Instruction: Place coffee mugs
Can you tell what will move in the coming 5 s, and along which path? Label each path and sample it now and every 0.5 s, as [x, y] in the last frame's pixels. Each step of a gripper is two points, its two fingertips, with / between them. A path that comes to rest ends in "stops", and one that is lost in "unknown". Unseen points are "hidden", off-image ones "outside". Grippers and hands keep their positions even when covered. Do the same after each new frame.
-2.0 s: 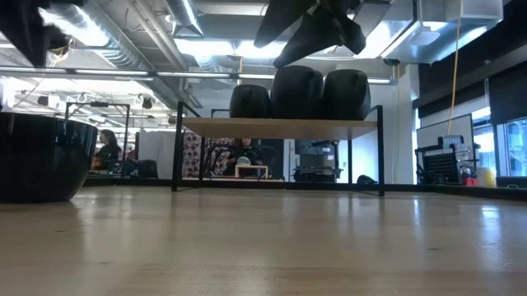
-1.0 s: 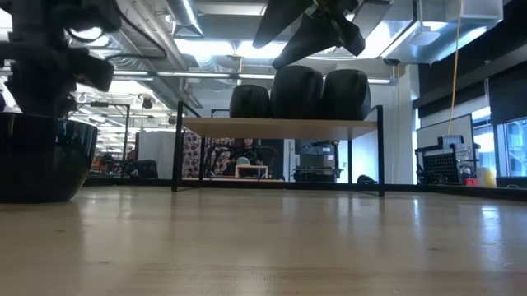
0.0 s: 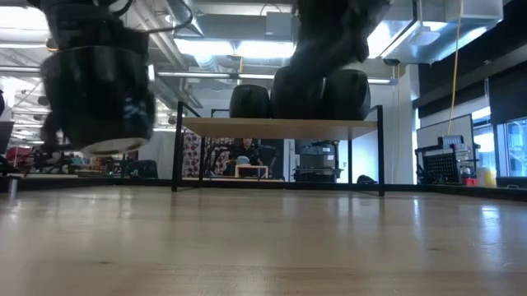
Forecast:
glossy black mug: [98, 101] [126, 126] [133, 151] [131, 157] [134, 157] [134, 157] [134, 157] [134, 157] [134, 157] [187, 87] [233, 39]
robot's left gripper: [108, 125]/[108, 124] [127, 141]/[128, 140] [123, 163]/[125, 162] [116, 155]/[126, 150] [113, 47]/[110, 30] [53, 96]/[34, 88] [70, 143]/[52, 137] [88, 163]/[64, 164] [81, 180]/[67, 181] [96, 104]/[89, 99] [199, 16]/[203, 10]
robot's right gripper: [283, 77]/[294, 84] [330, 115]/[336, 111] [345, 132]/[348, 126] [350, 135]/[352, 130] [347, 134]/[348, 134] [281, 73]/[296, 97] [265, 54]/[284, 84] [262, 51]/[281, 81] [262, 53]/[281, 82] outside/[292, 27] outside

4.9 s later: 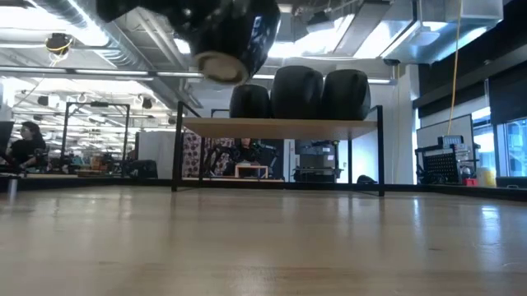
glossy black mug: [233, 38] [234, 44] [238, 76] [238, 90] [248, 94] stops
robot's left gripper: [186, 22]/[189, 14] [216, 37]/[222, 34] [226, 69]/[231, 67] [227, 86]/[232, 84] [240, 95]/[245, 93] [240, 96]/[251, 90] [241, 95]/[252, 91] [243, 98]/[254, 93] [240, 79]/[251, 74] [247, 70]/[256, 63] outside

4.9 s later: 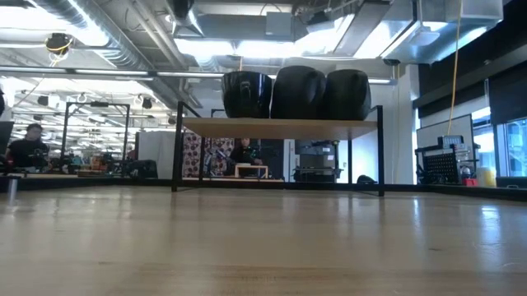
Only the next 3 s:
robot's left gripper: outside outside [146, 59]/[145, 58] [139, 47]/[138, 46] [144, 53]/[143, 52] [134, 59]/[133, 58] [126, 53]/[125, 52]
robot's right gripper: outside outside outside [405, 34]/[402, 39] [410, 61]/[407, 63] [423, 62]/[421, 65] [423, 63]/[420, 66]

